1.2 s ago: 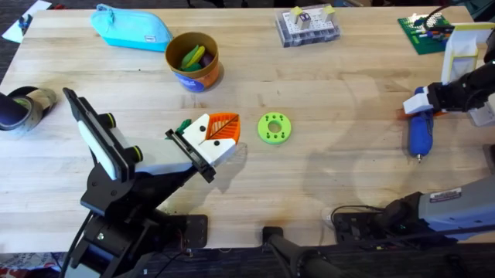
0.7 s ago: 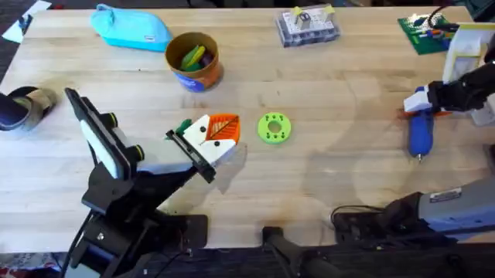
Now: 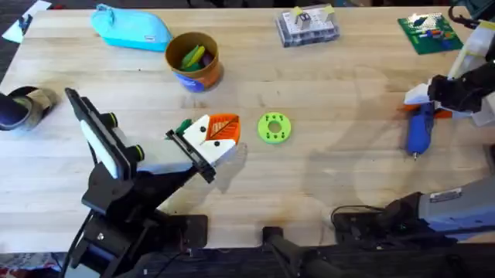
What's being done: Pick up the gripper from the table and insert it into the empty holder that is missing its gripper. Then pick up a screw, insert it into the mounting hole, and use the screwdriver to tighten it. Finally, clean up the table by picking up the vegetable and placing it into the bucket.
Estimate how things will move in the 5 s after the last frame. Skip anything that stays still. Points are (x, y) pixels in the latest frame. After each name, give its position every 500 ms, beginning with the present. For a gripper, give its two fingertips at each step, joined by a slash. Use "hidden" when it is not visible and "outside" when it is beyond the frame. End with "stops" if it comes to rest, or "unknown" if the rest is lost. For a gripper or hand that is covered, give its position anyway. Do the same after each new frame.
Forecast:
blue electric screwdriver: (421, 121) (419, 120) (416, 119) (416, 117) (416, 114) (447, 82) (415, 66) (383, 50) (286, 28) (230, 17) (198, 38)
right gripper: (398, 110)/(436, 115) (399, 109)/(433, 114) (399, 108)/(429, 114) (400, 106)/(428, 111) (401, 103)/(429, 107) (441, 68)/(461, 75) (408, 52)/(433, 52) (375, 36)/(405, 29) (276, 13)/(302, 5) (212, 2)/(237, 0) (172, 20)/(206, 3)

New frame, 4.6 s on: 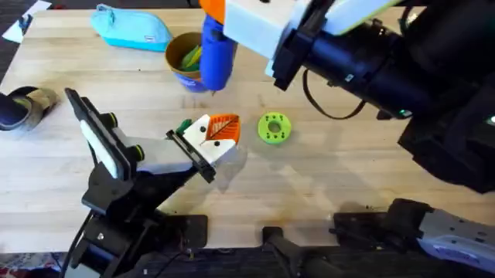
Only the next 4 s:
blue electric screwdriver: (221, 15) (192, 43) (194, 47) (196, 52) (194, 52) (193, 53) (191, 53) (215, 23) (280, 37)
right gripper: (202, 0)/(227, 0) (164, 25)/(200, 4) (167, 31)/(201, 9) (169, 36)/(203, 14) (168, 38)/(201, 15) (166, 39)/(200, 16) (164, 41)/(198, 17) (194, 17)/(223, 7) (264, 32)/(285, 26)

